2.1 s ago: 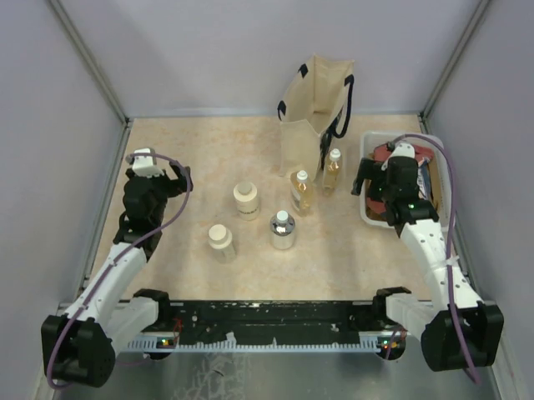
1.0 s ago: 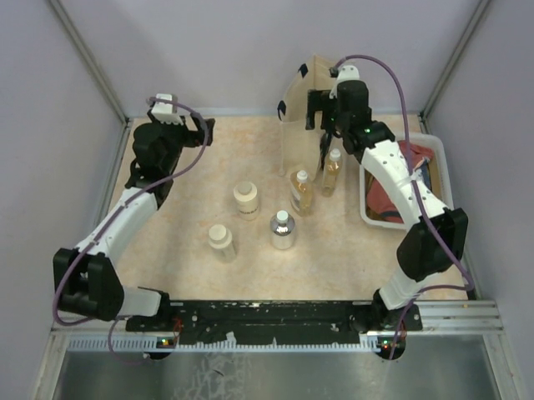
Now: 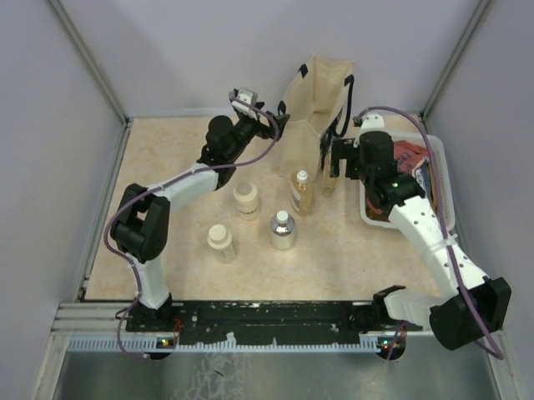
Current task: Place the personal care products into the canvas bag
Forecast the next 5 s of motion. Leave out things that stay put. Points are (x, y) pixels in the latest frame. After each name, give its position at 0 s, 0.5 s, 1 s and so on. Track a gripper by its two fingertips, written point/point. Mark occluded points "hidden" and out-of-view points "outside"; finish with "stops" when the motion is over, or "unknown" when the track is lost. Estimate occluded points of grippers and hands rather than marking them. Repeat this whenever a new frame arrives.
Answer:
canvas bag: (314, 118) (314, 118) (314, 118) (312, 118) (306, 120) (278, 131) (265, 136) (262, 138) (261, 138) (259, 137) (257, 136)
robot's left gripper: (266, 104)/(290, 115) (273, 98)/(299, 106) (273, 101)/(290, 106) (280, 104)/(280, 104) (272, 103)/(272, 103) (241, 119)/(241, 119) (233, 132)/(236, 133) (220, 118)/(248, 125) (193, 120)/(227, 125) (181, 154)/(214, 156) (170, 163)/(203, 164)
robot's right gripper: (334, 161)/(367, 159) (336, 170)/(369, 167) (337, 170)/(370, 168) (337, 174)/(370, 172) (337, 175)/(370, 173) (333, 172)/(365, 170) (326, 175)/(357, 173) (328, 170)/(359, 168) (290, 183)/(319, 170) (254, 203)/(279, 185) (238, 209)/(261, 191)

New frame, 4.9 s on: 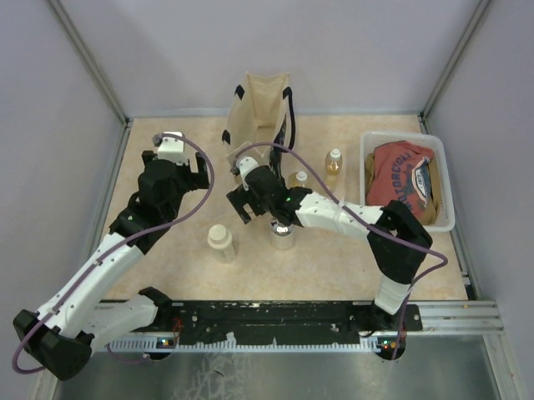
canvas bag: (258, 137) (252, 134) (251, 134) (252, 134) (252, 134) (252, 134) (252, 137) (248, 151) (247, 165) (243, 169) (240, 169)
cream labelled bottle: (247, 201) (247, 201) (249, 201) (265, 200) (288, 189) (307, 185) (309, 188) hidden hidden hidden (255, 122)
robot's left gripper: (170, 163)/(203, 163) (169, 165)/(203, 165) (172, 166)/(205, 167) (182, 125)/(216, 128) (229, 98)/(258, 106) (243, 112)/(268, 121) (238, 144)/(262, 155) (231, 159)/(255, 169) (226, 178)/(251, 187) (215, 152)/(243, 161) (187, 145)/(218, 149)
robot's right gripper: (240, 210)/(263, 192) (233, 208)/(255, 190) (235, 205)/(251, 193) (252, 197)/(270, 185) (277, 184)/(299, 172) (299, 180)/(323, 170) (307, 182)/(331, 173) (309, 180)/(333, 171) (297, 152)/(321, 143) (277, 126)/(300, 115) (241, 124)/(260, 111)

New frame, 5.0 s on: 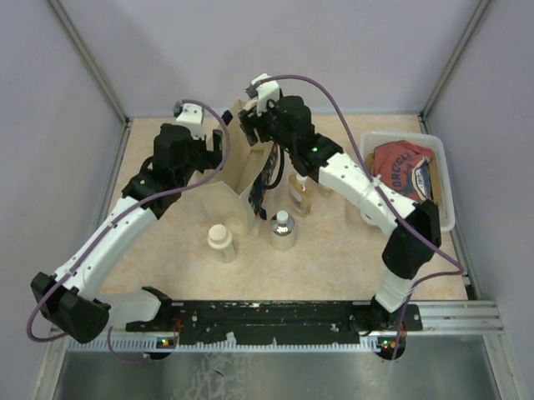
cream labelled bottle: (255, 122) hidden (253, 138) (255, 142) (258, 145) (258, 145) (258, 145) (258, 145) (258, 145) (258, 145) hidden
slim amber bottle: (331, 173) (331, 173) (331, 173) (331, 173) (331, 173) (331, 173) (331, 173) (325, 163) (308, 134) (272, 121) (250, 137)
robot's left gripper: (187, 144)/(219, 148) (198, 167)/(225, 171) (214, 168)/(221, 170) (215, 168)/(222, 170) (218, 169)/(224, 170) (219, 168)/(225, 169) stops
robot's right gripper: (242, 124)/(262, 110) (226, 135)/(242, 122) (241, 138)/(257, 127) (243, 144)/(262, 132) (250, 130)/(278, 115) (314, 147)/(346, 145) (325, 165)/(355, 166) (328, 168)/(341, 167) (312, 145)/(326, 142) (275, 107)/(290, 100) (245, 143)/(256, 135)

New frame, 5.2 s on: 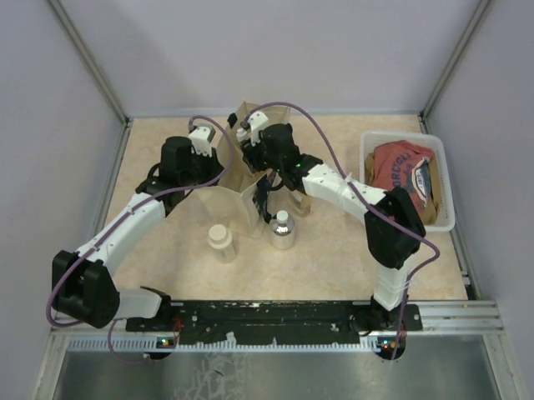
slim amber bottle: (247, 151) (244, 158) (249, 160) (255, 169) (256, 169) (256, 169) (256, 169) (256, 169) (256, 169) hidden hidden
wide amber labelled bottle: (300, 193) (300, 193) (300, 193) (300, 193) (300, 193) (300, 193) (304, 192) (308, 165) (282, 125) (252, 150) (245, 164)
robot's right gripper: (245, 157)/(256, 150) (244, 164)/(254, 157) (241, 161)/(263, 147) (261, 141)/(290, 127) (291, 169)/(322, 161) (290, 195)/(318, 183) (292, 192)/(305, 186) (310, 169)/(325, 162) (275, 116)/(291, 106) (243, 149)/(254, 139) (238, 162)/(248, 152)

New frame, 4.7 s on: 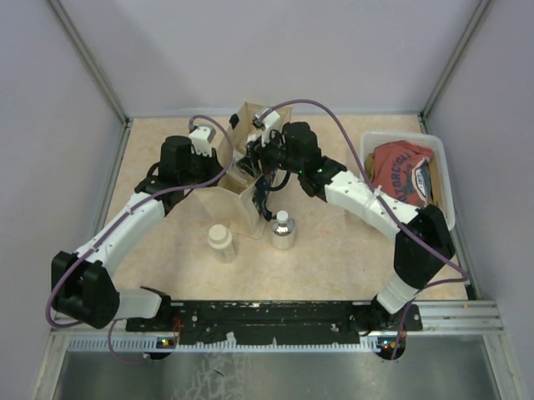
wide amber labelled bottle: (245, 163) (244, 165) (243, 169) (244, 174) stops
silver bottle: (282, 231) (282, 231) (282, 231) (282, 231) (282, 231) (282, 231) (282, 231) (282, 231) (283, 230) (305, 200) (260, 151)
robot's right gripper: (238, 161)/(248, 151) (236, 168)/(246, 158) (238, 165)/(248, 156) (232, 164)/(253, 145) (263, 151)/(293, 133) (276, 218)/(301, 200) (270, 229)/(294, 210) (272, 235)/(294, 216) (276, 232)/(294, 218) (296, 202)/(319, 189) (259, 140)/(285, 123)

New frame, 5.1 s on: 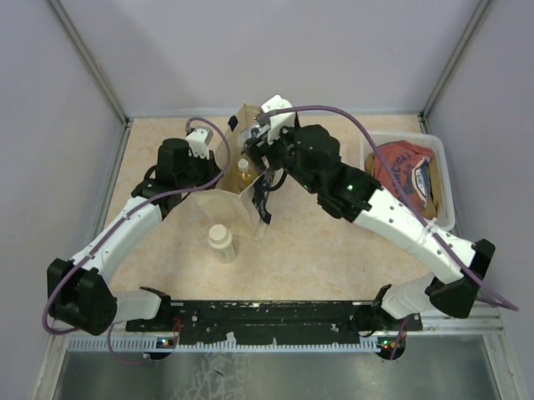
wide amber labelled bottle: (244, 177) hidden hidden hidden hidden hidden (254, 173) hidden (254, 172) (259, 169) (261, 165)
silver bottle: (252, 143) (243, 170) (241, 178) (237, 181) (241, 177) (250, 172) (257, 172) (253, 177) (250, 188) (245, 198) hidden
robot's left gripper: (221, 173)/(223, 173) (221, 173)/(223, 174) (221, 175)/(223, 175) (221, 176)/(223, 176) (221, 176)/(223, 177) (221, 176)/(223, 176) (222, 175)/(224, 175) (222, 175)/(224, 175) (222, 175)/(224, 175) (221, 171)/(223, 171) (215, 156)/(217, 156)
robot's right gripper: (247, 144)/(271, 126) (234, 175)/(253, 158) (229, 188)/(247, 174) (226, 190)/(243, 176) (232, 189)/(250, 176) (247, 181)/(265, 170) (256, 185)/(275, 174) (253, 190)/(271, 179) (254, 177)/(279, 162) (273, 207)/(300, 185) (241, 253)/(260, 227)

